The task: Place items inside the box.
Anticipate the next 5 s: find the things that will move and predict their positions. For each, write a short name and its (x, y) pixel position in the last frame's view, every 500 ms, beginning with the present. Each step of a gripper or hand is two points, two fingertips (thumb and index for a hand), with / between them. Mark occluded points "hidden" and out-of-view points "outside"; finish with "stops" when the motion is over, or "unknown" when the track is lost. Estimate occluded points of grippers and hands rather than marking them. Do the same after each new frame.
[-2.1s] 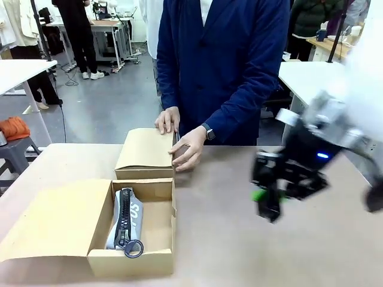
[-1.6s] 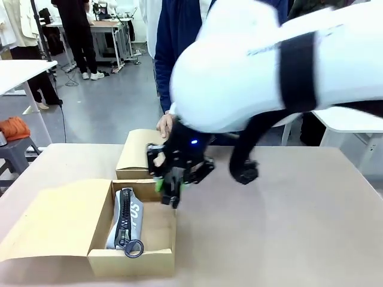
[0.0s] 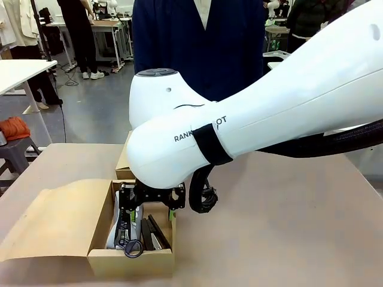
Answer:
hand on the right: outside outside (247, 148)/(251, 155) (247, 148)/(251, 155) (254, 148)/(259, 155) stops
robot's right gripper: (168, 218)/(135, 218) (174, 204)/(138, 204) (238, 164)/(209, 148) (356, 171)/(355, 139) (367, 185)/(366, 155) (368, 182)/(367, 152) stops

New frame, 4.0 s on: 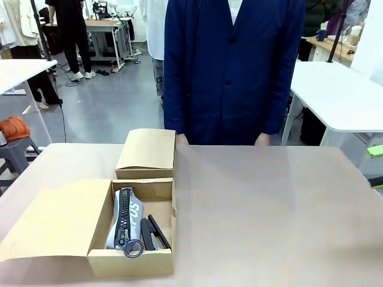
cardboard box with hinged lid: (99, 226) (99, 226) (99, 226) (99, 226) (99, 226) (99, 226) (99, 225) (103, 214) (120, 216) (139, 220) (140, 222)
hand on the right: (254, 148)/(259, 155) (255, 148)/(260, 155) (256, 147)/(261, 155) (257, 147)/(261, 154) (257, 147)/(262, 154) (256, 147)/(261, 154) (249, 148)/(254, 155) (244, 147)/(249, 154) (251, 147)/(256, 154) (260, 147)/(264, 154) (262, 147)/(267, 154)
robot's left gripper: outside outside outside outside outside outside/(6, 200) (29, 221)/(39, 198) (29, 187)/(40, 165) (65, 163)/(78, 141) (139, 191)/(143, 168) (144, 195)/(148, 171)

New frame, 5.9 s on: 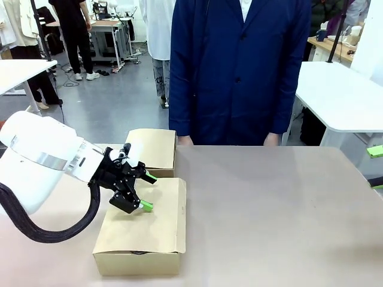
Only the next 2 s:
robot's left gripper: (148, 206)/(153, 180) (124, 194)/(132, 174) (57, 141)/(66, 150) (47, 117)/(46, 140) (49, 117)/(50, 138)

